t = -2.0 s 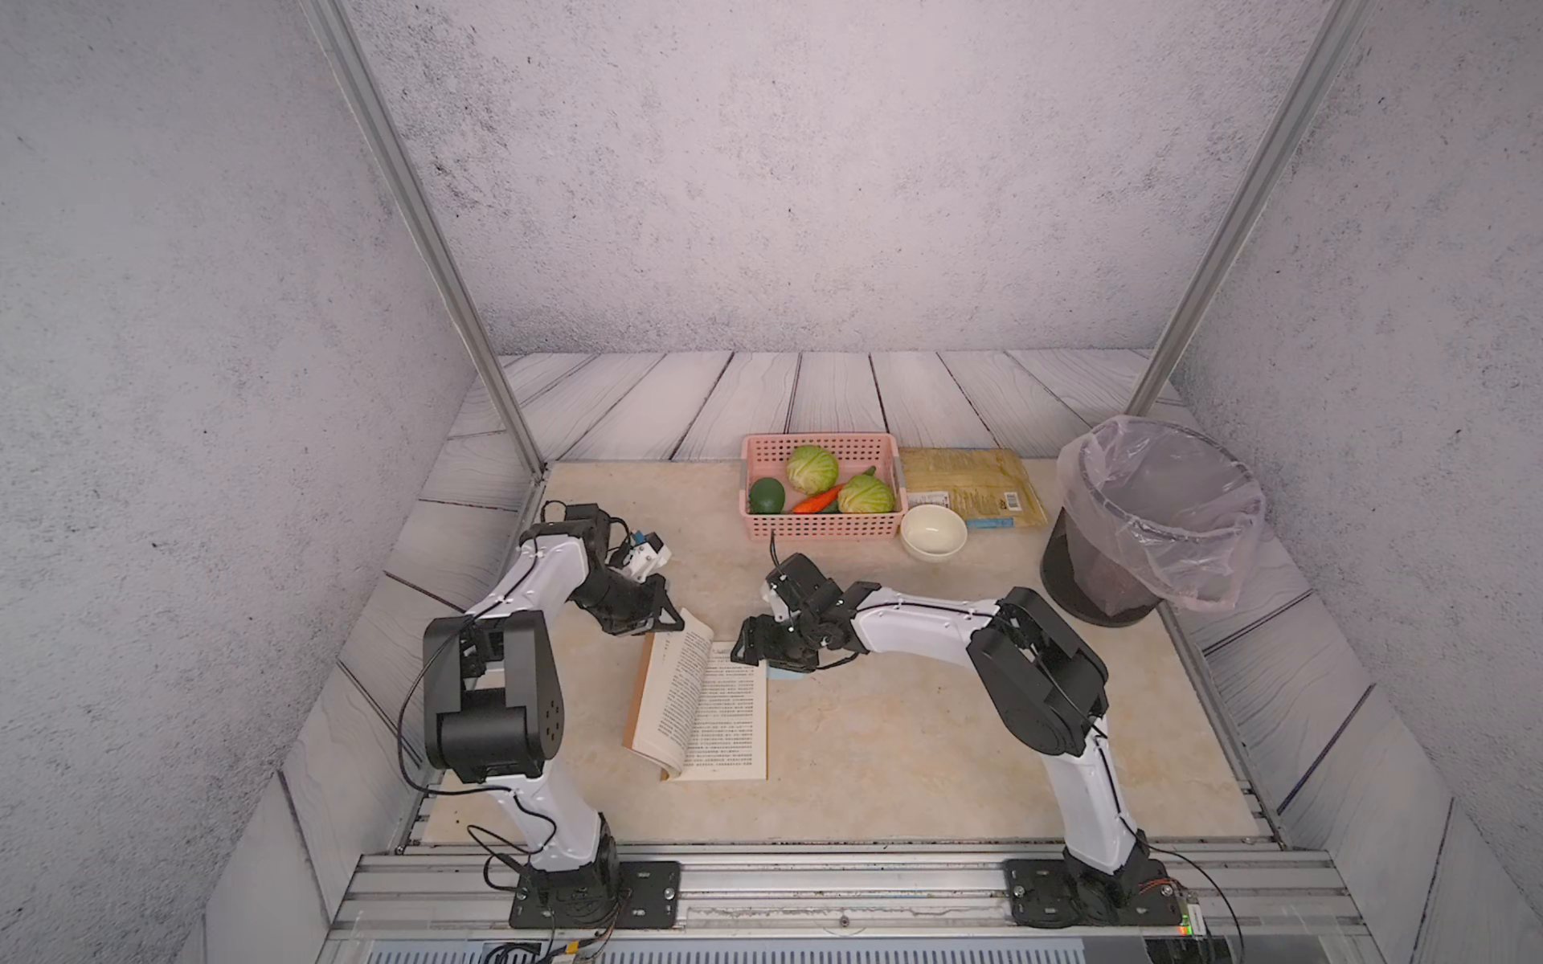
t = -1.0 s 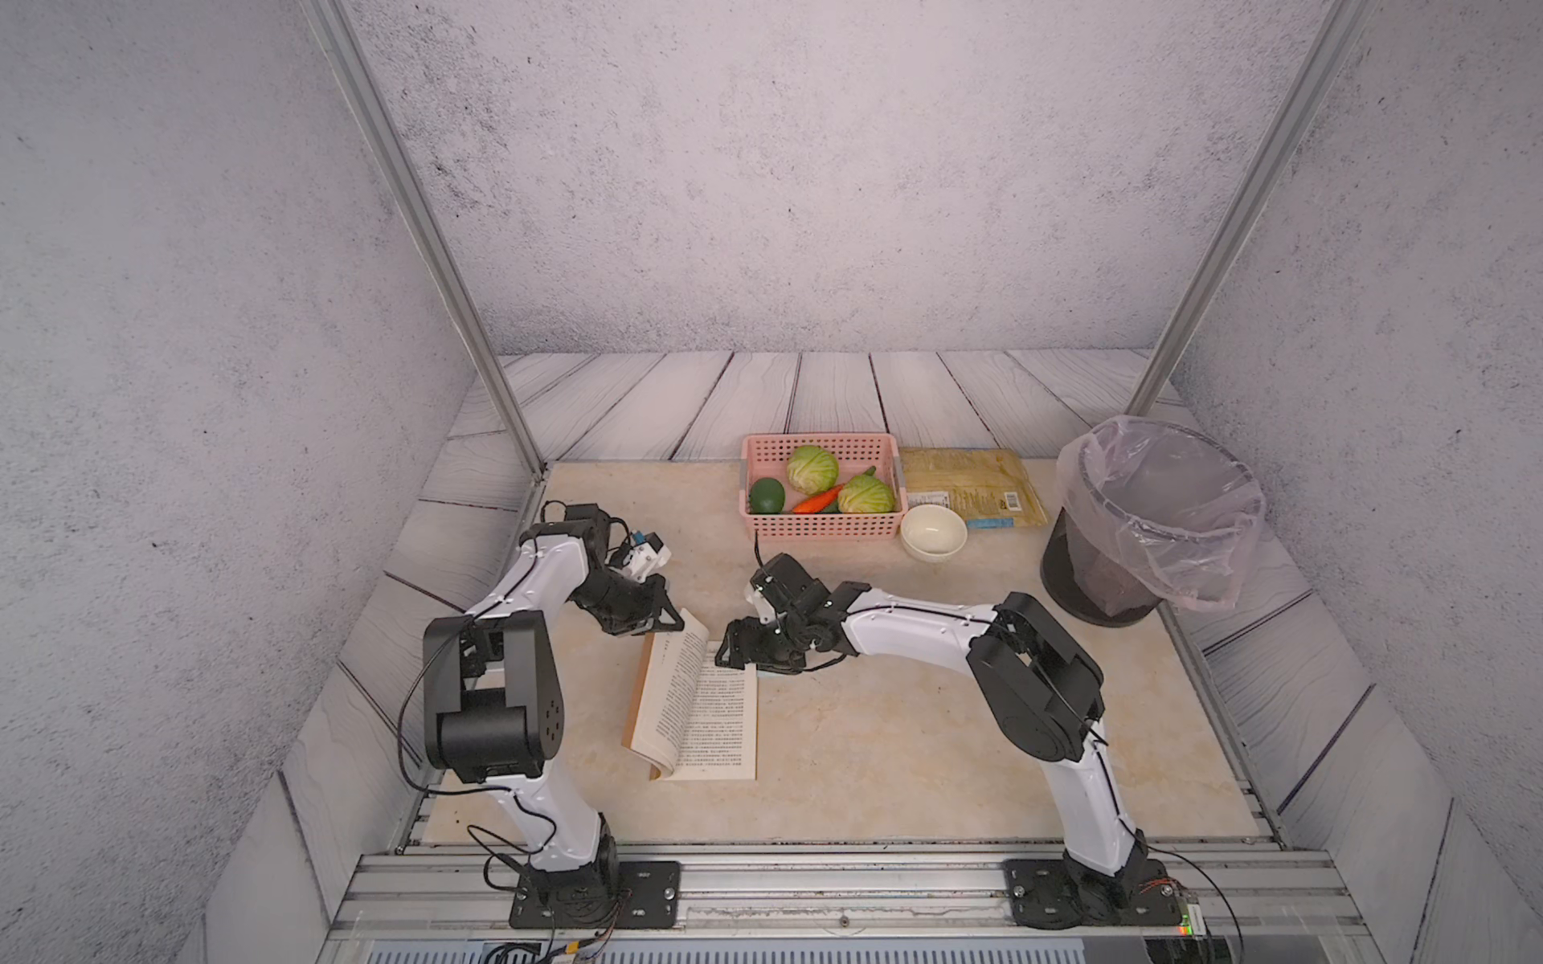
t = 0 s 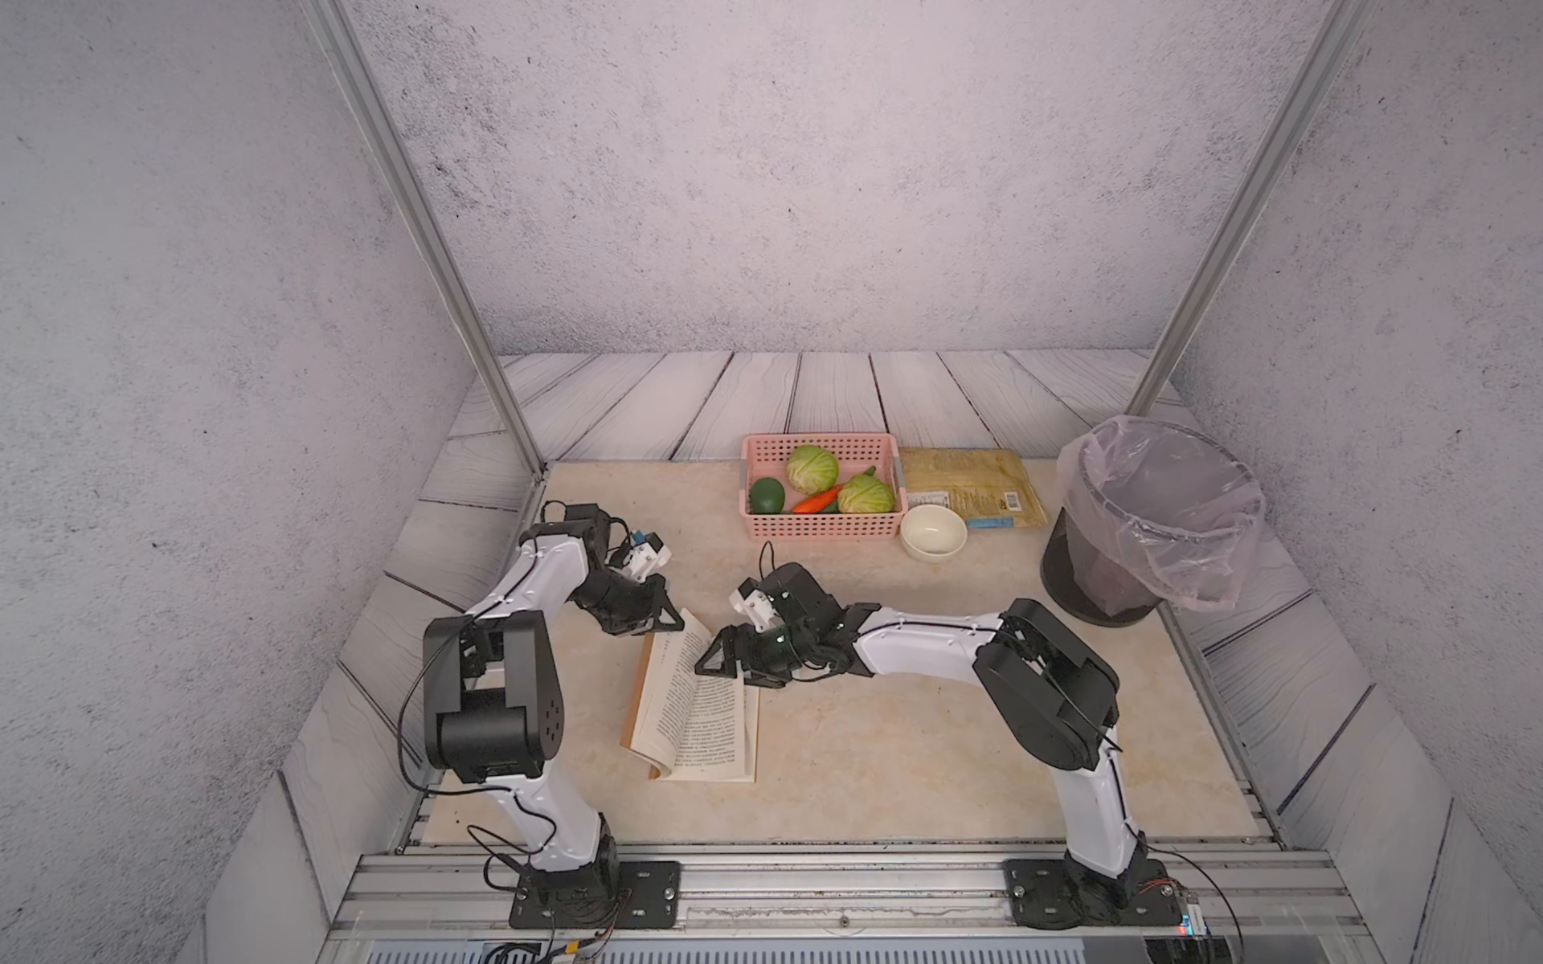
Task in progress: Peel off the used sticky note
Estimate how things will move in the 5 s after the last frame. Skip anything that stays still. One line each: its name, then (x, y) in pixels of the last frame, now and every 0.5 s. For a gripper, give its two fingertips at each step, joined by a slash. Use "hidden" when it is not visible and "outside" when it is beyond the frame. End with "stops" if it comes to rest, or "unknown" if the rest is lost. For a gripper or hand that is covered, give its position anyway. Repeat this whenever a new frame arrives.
robot's right gripper: (695, 671)/(727, 680) (670, 663)/(703, 671) (659, 668)/(689, 677) (655, 665)/(684, 675) (653, 665)/(683, 675) (653, 667)/(683, 676) (750, 653)/(787, 659) (776, 685)/(811, 691) (775, 678)/(809, 684) (775, 683)/(802, 689) (770, 681)/(795, 689)

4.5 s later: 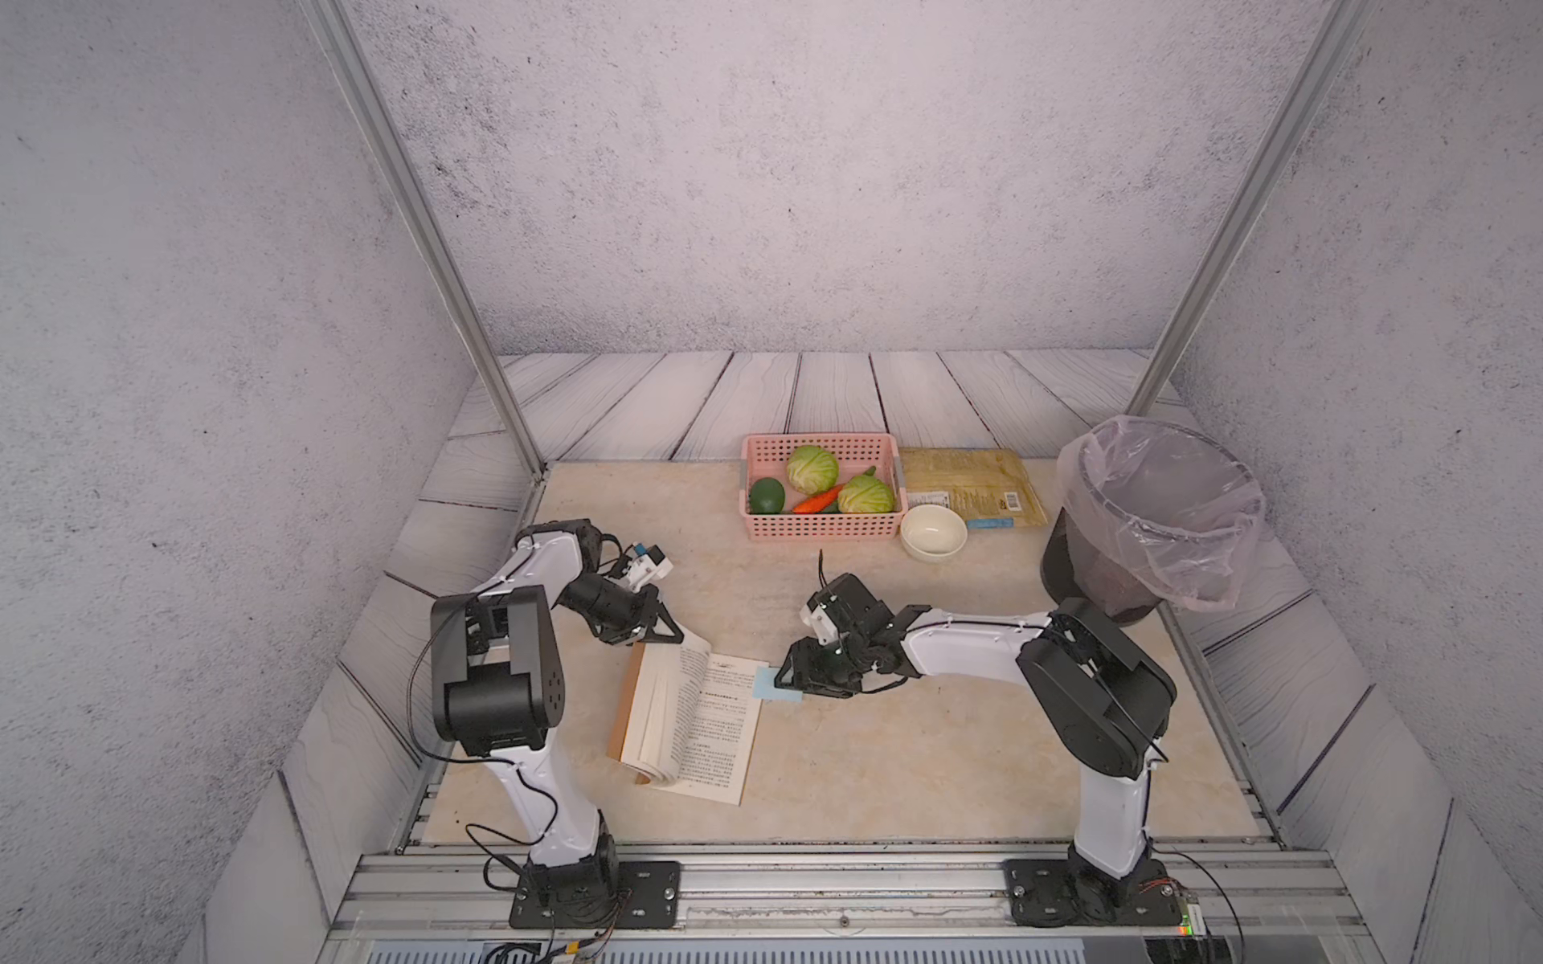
blue sticky note: (779, 687) (777, 684) (776, 682) (776, 681) (776, 680) (776, 685) (774, 687) (779, 687) (781, 689) hidden (969, 516)
robot's right gripper: (775, 684)/(802, 690) (770, 681)/(795, 689) (776, 683)/(796, 691) (775, 681)/(792, 693) (776, 682)/(787, 690) (783, 687)/(786, 688) (783, 691)/(783, 691) (797, 693)/(797, 693) (794, 691)/(794, 691) (816, 682)/(816, 682) (1054, 489)/(1054, 489)

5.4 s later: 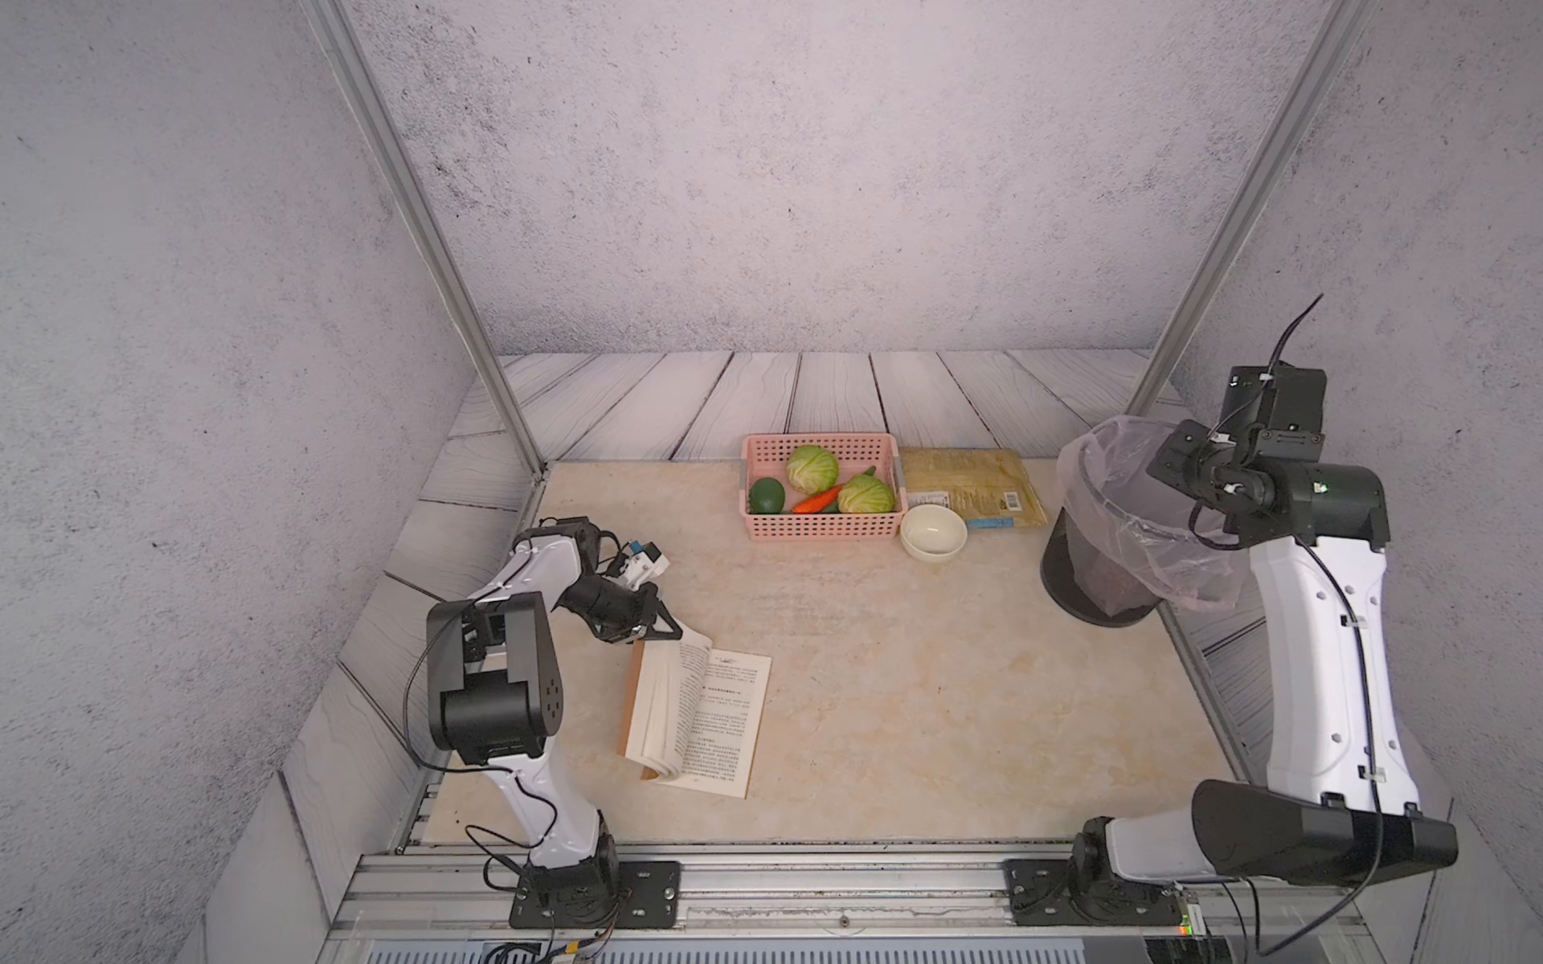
orange paperback book: (694, 713) (694, 711) (696, 707) (708, 681) (726, 667) (744, 657) stops
robot's left gripper: (677, 637)/(680, 636) (677, 636)/(680, 635) (675, 635)/(679, 633) (686, 606)/(689, 604) (725, 594)/(728, 592) (707, 584)/(747, 569) (660, 612)/(688, 609) (666, 638)/(689, 635) (672, 644)/(695, 642) (706, 655)/(708, 654) (732, 662)/(734, 662)
robot's right gripper: (1185, 460)/(1185, 460) (1170, 474)/(1193, 486) (1159, 444)/(1210, 472) (1060, 499)/(1110, 519) (964, 592)/(1010, 602) (887, 621)/(931, 626) (856, 639)/(888, 643) (768, 624)/(768, 624) (776, 658)/(776, 658) (785, 656)/(785, 656) (802, 652)/(802, 652)

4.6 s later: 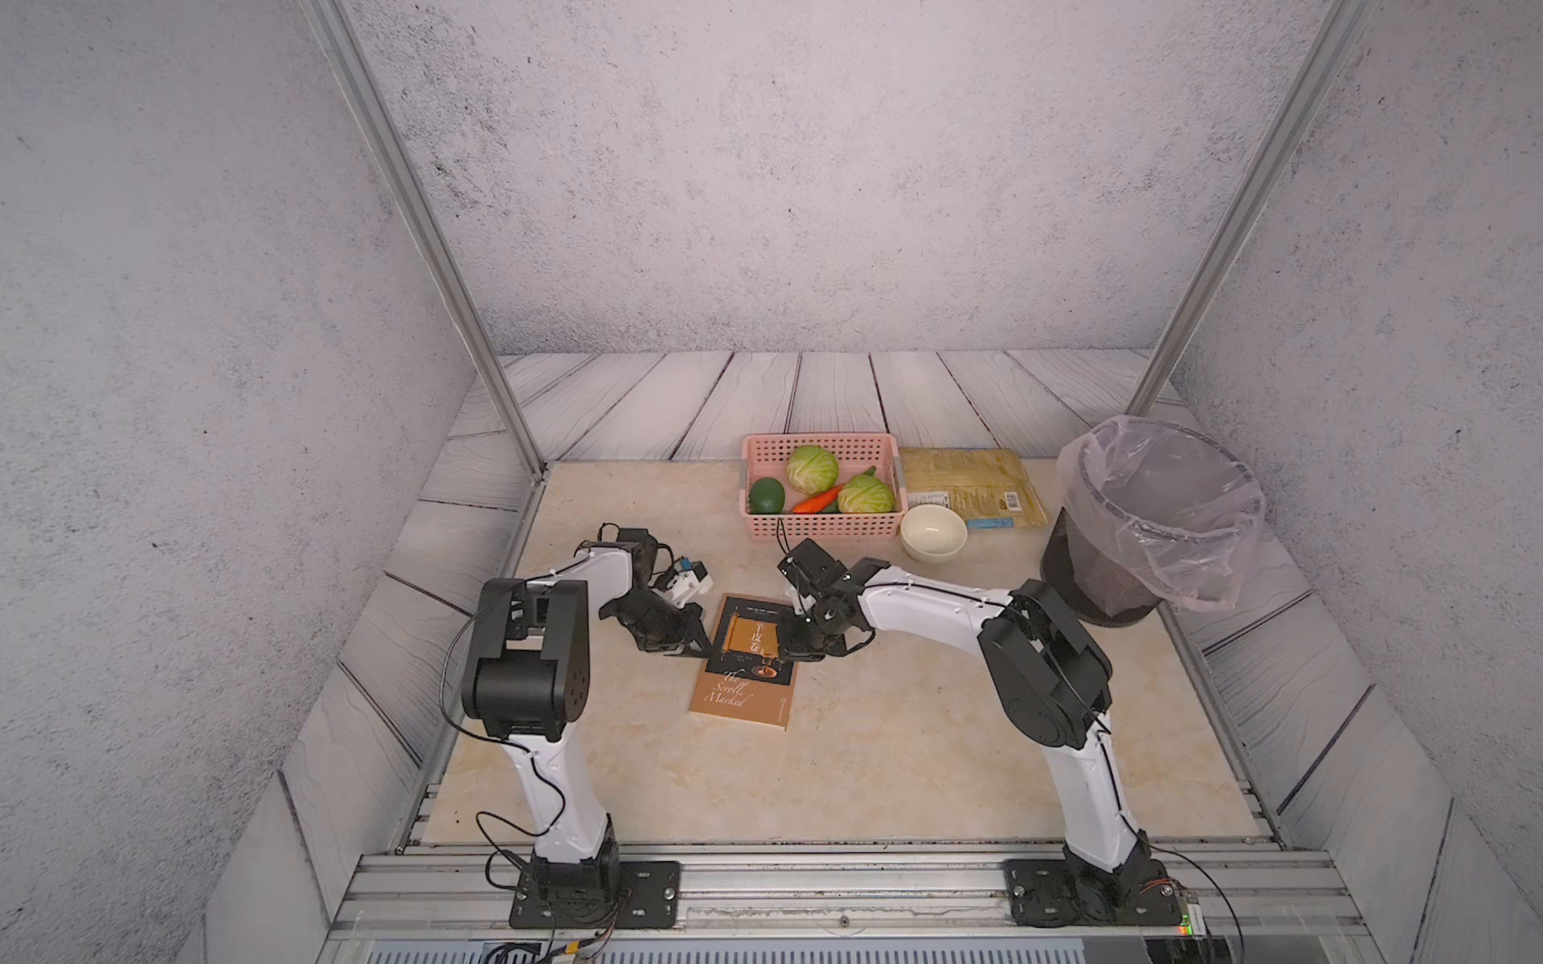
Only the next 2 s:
robot's left gripper: (711, 655)/(713, 655) (735, 663)/(736, 663) (675, 598)/(691, 602) (602, 617)/(661, 617) (597, 602)/(654, 601)
robot's right gripper: (787, 655)/(787, 655) (806, 654)/(806, 654) (886, 606)/(886, 606) (1037, 602)/(1085, 606) (1057, 604)/(1103, 611)

